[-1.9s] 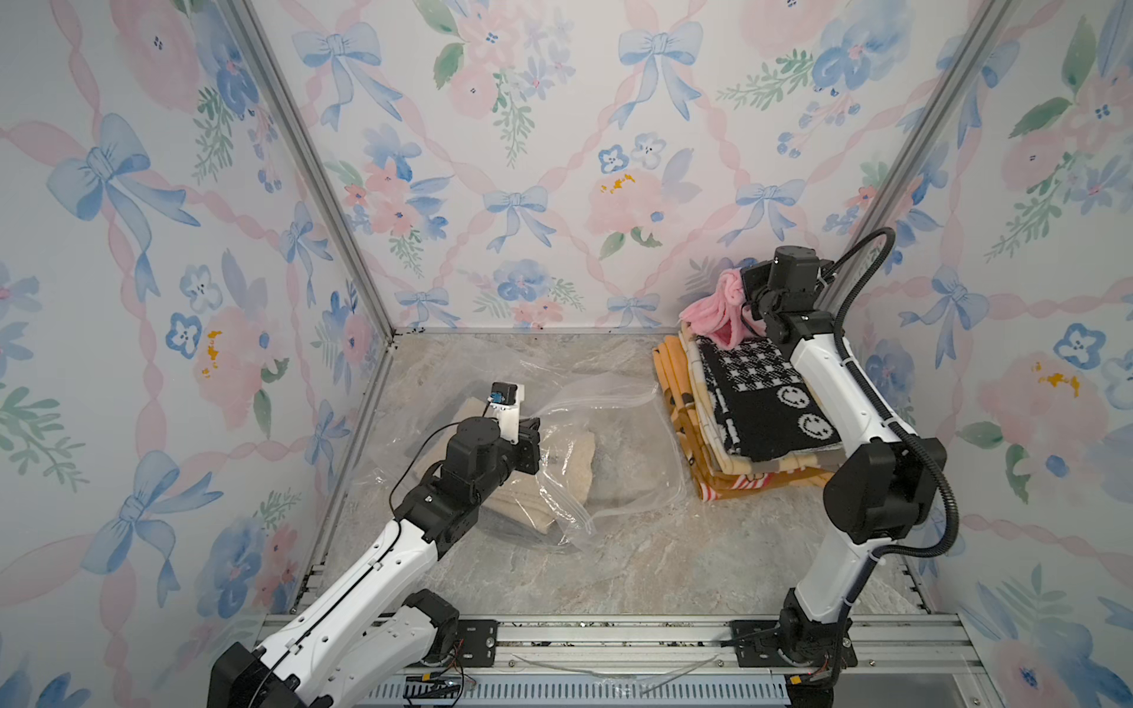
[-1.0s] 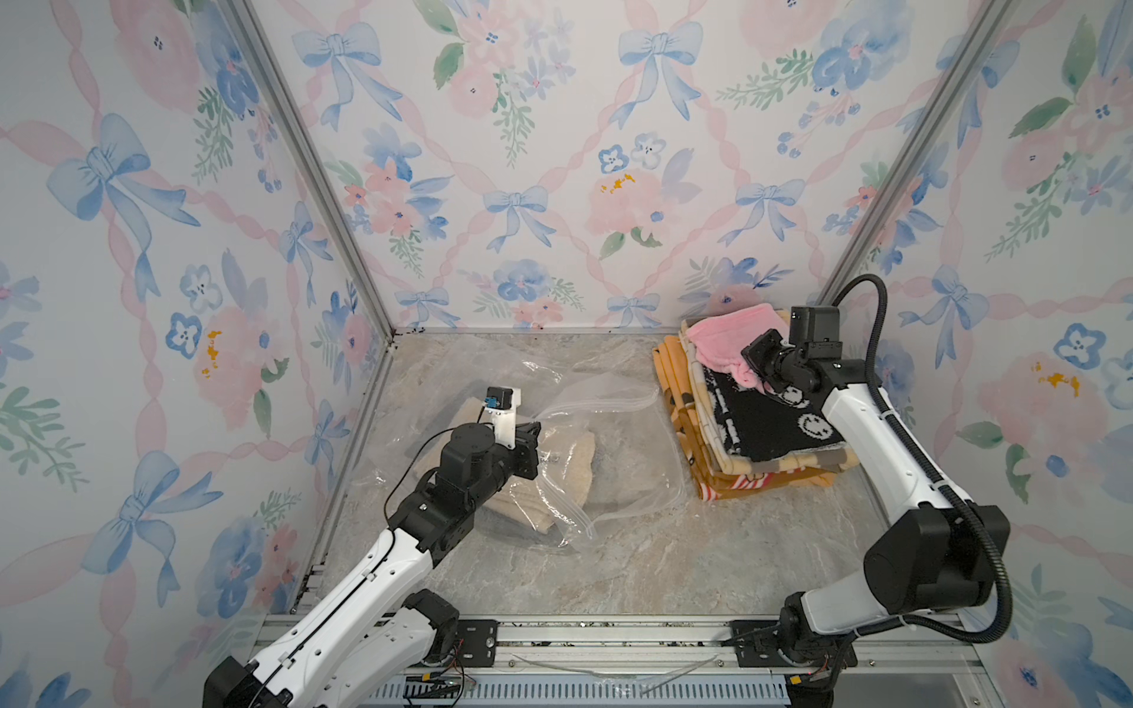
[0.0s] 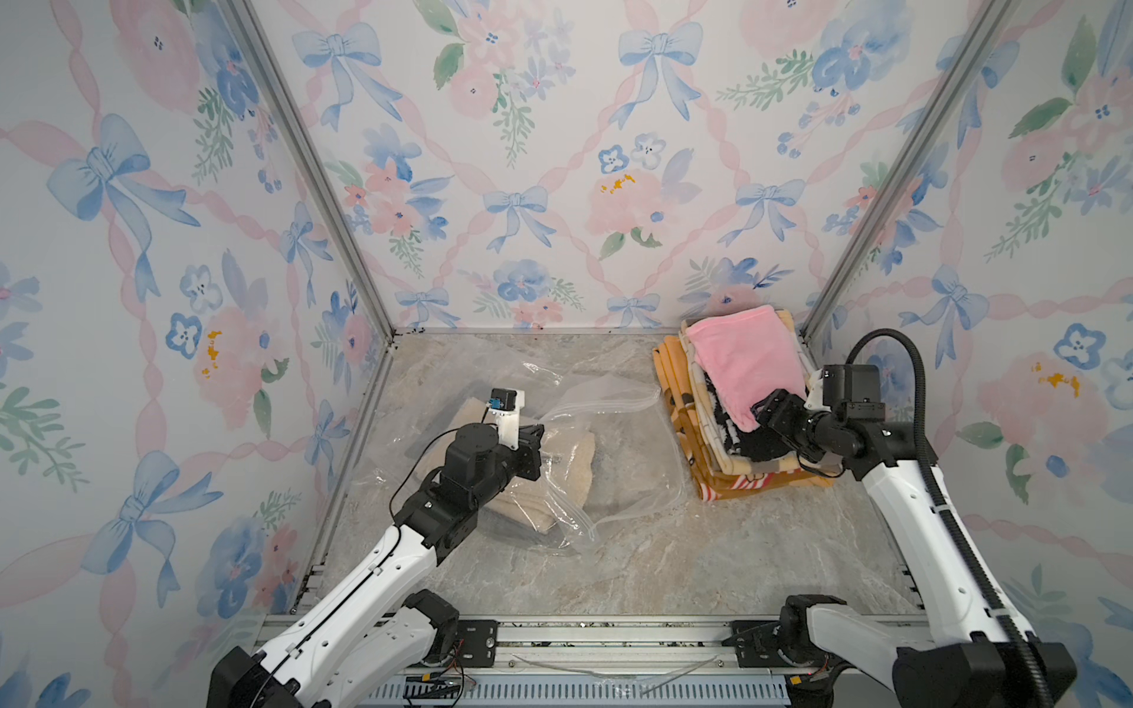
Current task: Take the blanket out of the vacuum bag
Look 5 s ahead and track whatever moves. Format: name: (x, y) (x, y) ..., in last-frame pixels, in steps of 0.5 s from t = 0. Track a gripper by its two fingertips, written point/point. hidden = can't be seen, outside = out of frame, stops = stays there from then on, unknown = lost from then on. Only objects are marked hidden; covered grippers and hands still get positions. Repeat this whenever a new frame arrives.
pink blanket: (749, 363) (749, 363) (749, 364) (749, 365) (750, 366) (753, 371) (763, 375) (763, 377) (772, 370) stops
robot's right gripper: (755, 410)/(786, 433) (780, 430)/(803, 444) (784, 412)/(804, 419) (781, 412)/(794, 417) (794, 417)/(796, 417) (818, 404)/(821, 405) (849, 403)/(854, 403) (809, 401)/(861, 397) (727, 422)/(763, 404) (725, 409)/(751, 395) (754, 398)/(756, 397)

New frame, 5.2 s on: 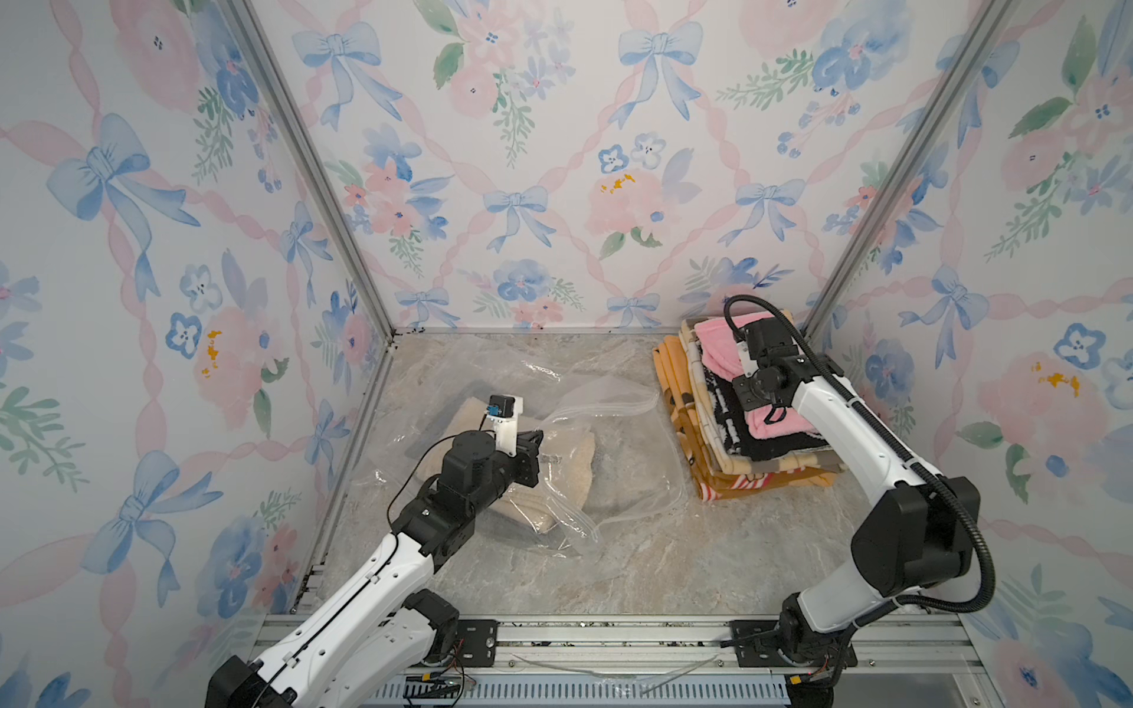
robot's right gripper: (758, 389)/(760, 388) (757, 368)/(758, 368) (720, 410)/(744, 405) (692, 369)/(720, 353) (692, 368)/(717, 352) (698, 362)/(716, 351) (708, 359)/(710, 358) (727, 331)/(728, 330) (717, 319)/(719, 319) (687, 343)/(708, 339) (748, 311)/(770, 316)

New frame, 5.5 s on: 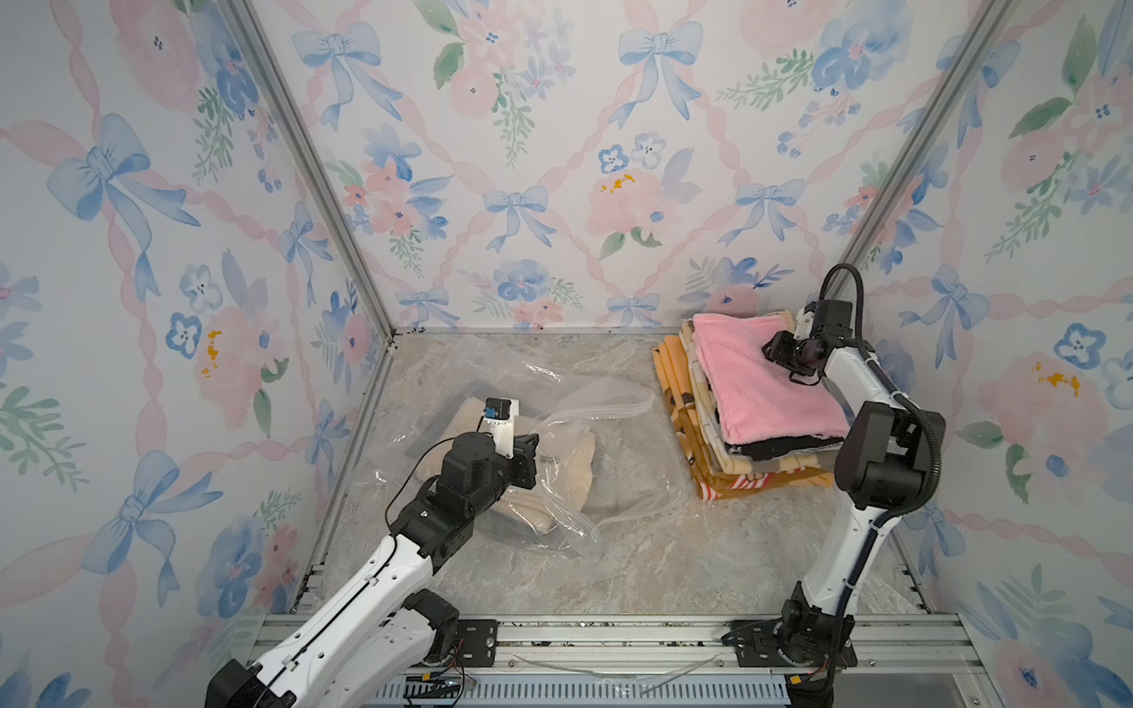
robot's left gripper: (537, 438)/(538, 438) (537, 437)/(538, 437) (543, 439)/(544, 439) (545, 438)/(546, 438) (544, 438)/(545, 438) (551, 422)/(552, 423) (561, 418)/(562, 418) (566, 421)/(567, 422) (563, 425)/(564, 426) (560, 435)/(561, 436) (561, 438)/(562, 439)
robot's right gripper: (765, 349)/(783, 358) (806, 329)/(831, 338) (797, 423)/(816, 436) (785, 416)/(809, 428) (721, 434)/(740, 439) (734, 441)/(755, 447) (685, 430)/(712, 432) (646, 440)/(674, 438) (605, 460)/(633, 459) (575, 460)/(600, 464) (567, 456)/(592, 461)

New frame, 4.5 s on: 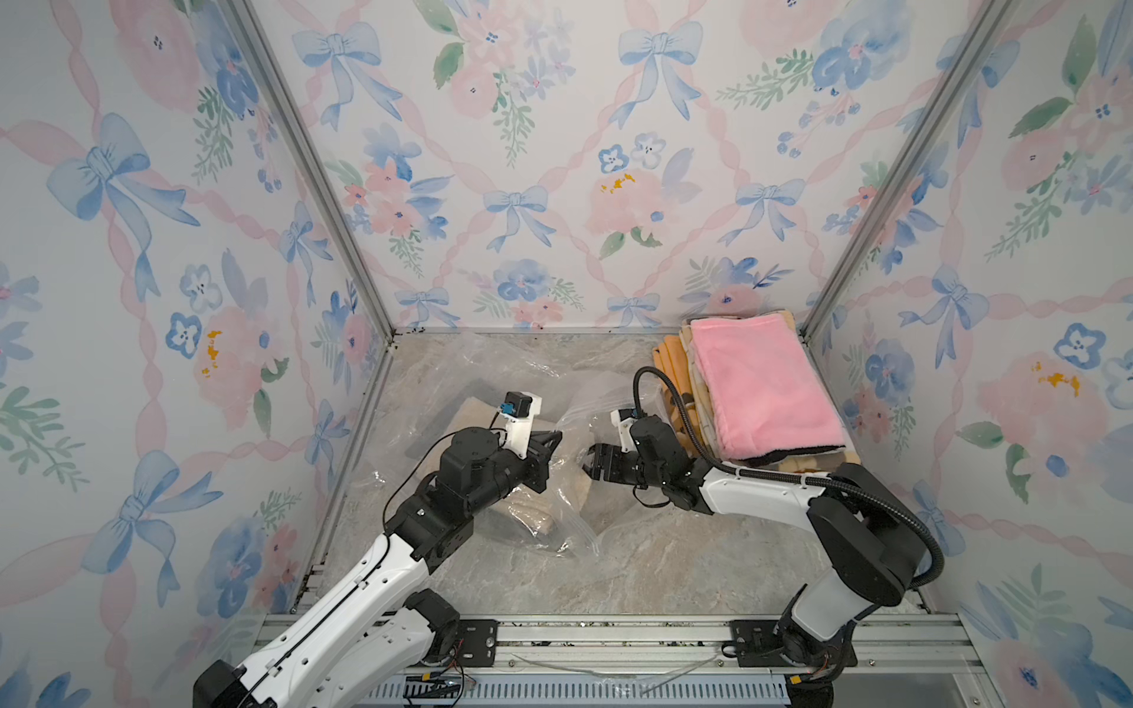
cream blanket: (513, 464) (513, 464) (513, 464) (512, 464) (511, 464) (510, 464) (516, 464) (543, 460) (552, 463) (555, 465) (564, 465)
robot's left gripper: (560, 435)/(561, 436) (561, 438)/(562, 439) (562, 440)/(563, 440) (563, 440)/(563, 440) (564, 441)/(565, 441) (550, 430)/(551, 430) (545, 426)/(546, 426) (537, 421)/(538, 421) (546, 426)/(547, 426) stops
robot's right gripper: (575, 460)/(600, 464) (567, 456)/(592, 461) (562, 456)/(586, 460) (554, 453)/(577, 455) (548, 461)/(563, 462) (553, 440)/(555, 440) (556, 439)/(557, 439) (583, 425)/(585, 425) (602, 457)/(616, 459) (591, 469)/(606, 474) (594, 461)/(595, 462)

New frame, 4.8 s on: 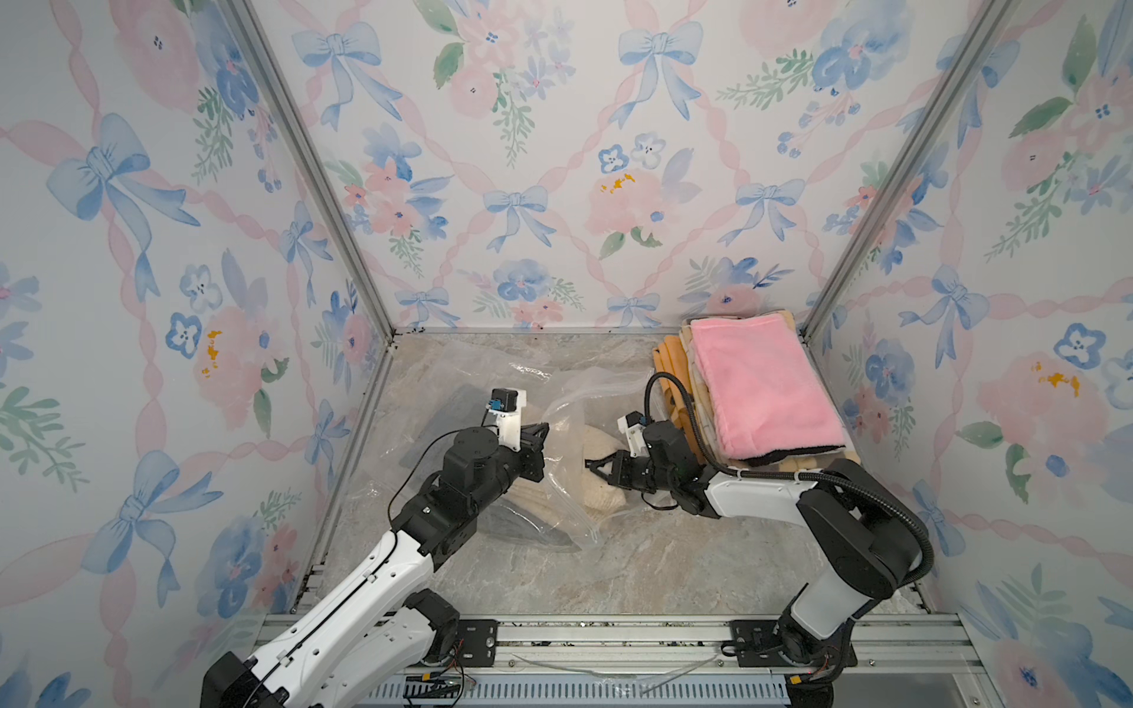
cream blanket: (558, 466) (573, 464) (591, 459) (620, 451) (623, 458) (611, 463) (608, 465) stops
robot's left gripper: (547, 427)/(548, 427) (547, 425)/(548, 425) (545, 424)/(546, 424) (545, 424)/(546, 424) (550, 429)/(551, 429) (555, 434)/(556, 434) (555, 434)/(556, 434) (555, 435)/(556, 435) (559, 448)/(560, 449) stops
robot's right gripper: (592, 469)/(593, 469) (596, 442)/(598, 442) (609, 426)/(611, 426) (649, 404)/(650, 404) (651, 446)/(653, 447) (636, 458)/(637, 459) (628, 469)/(650, 484) (636, 488)/(663, 505) (633, 505)/(663, 524) (630, 506)/(661, 525) (616, 493)/(635, 504)

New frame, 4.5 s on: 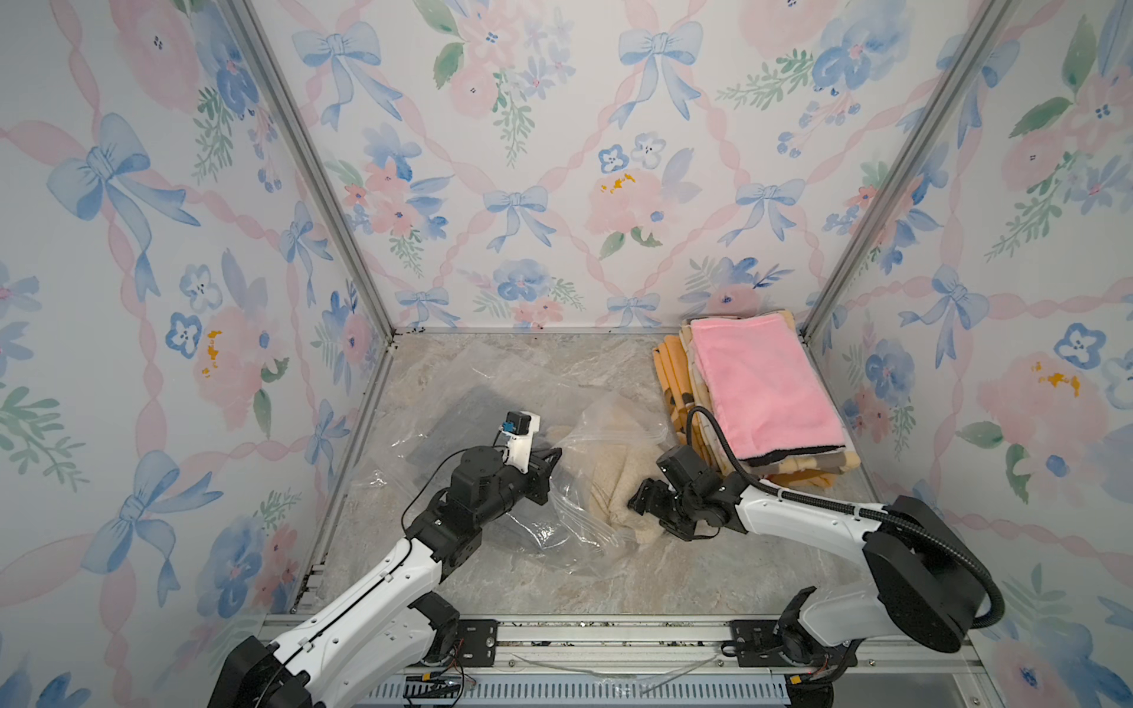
cream blanket: (605, 469) (601, 466) (597, 462) (598, 459) (620, 459) (660, 453) (708, 403) (723, 333) (730, 290) (731, 290) (734, 311)
robot's right gripper: (630, 506)/(661, 525) (616, 493)/(635, 504) (627, 482)/(630, 483) (625, 440)/(627, 441) (645, 446)/(647, 448) (679, 423)/(681, 424) (730, 377)/(732, 378) (751, 298)/(753, 300) (763, 246)/(765, 248) (759, 231)/(761, 233) (769, 292)/(771, 294)

